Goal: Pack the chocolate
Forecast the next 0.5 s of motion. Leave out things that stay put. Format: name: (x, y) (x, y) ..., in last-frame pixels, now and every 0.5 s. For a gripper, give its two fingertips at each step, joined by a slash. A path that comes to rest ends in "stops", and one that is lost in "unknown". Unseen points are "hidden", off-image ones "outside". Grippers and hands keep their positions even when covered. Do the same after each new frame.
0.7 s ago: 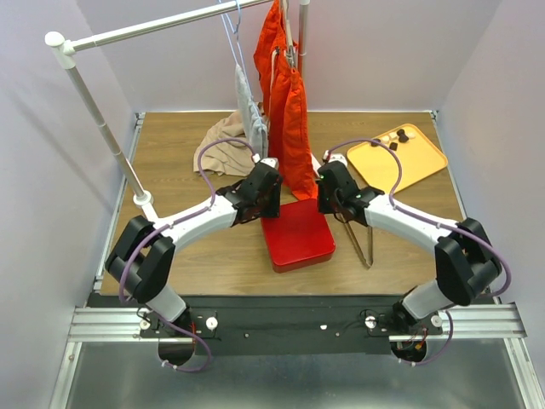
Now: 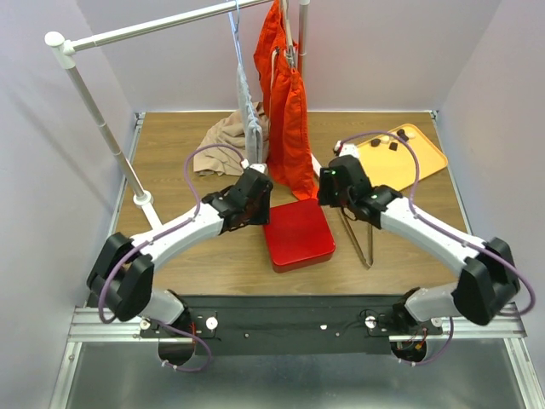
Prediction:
robot's left gripper: (257, 216)/(268, 217) (221, 178)/(233, 175)
robot's right gripper: (319, 194)/(335, 193) (346, 170)/(376, 176)

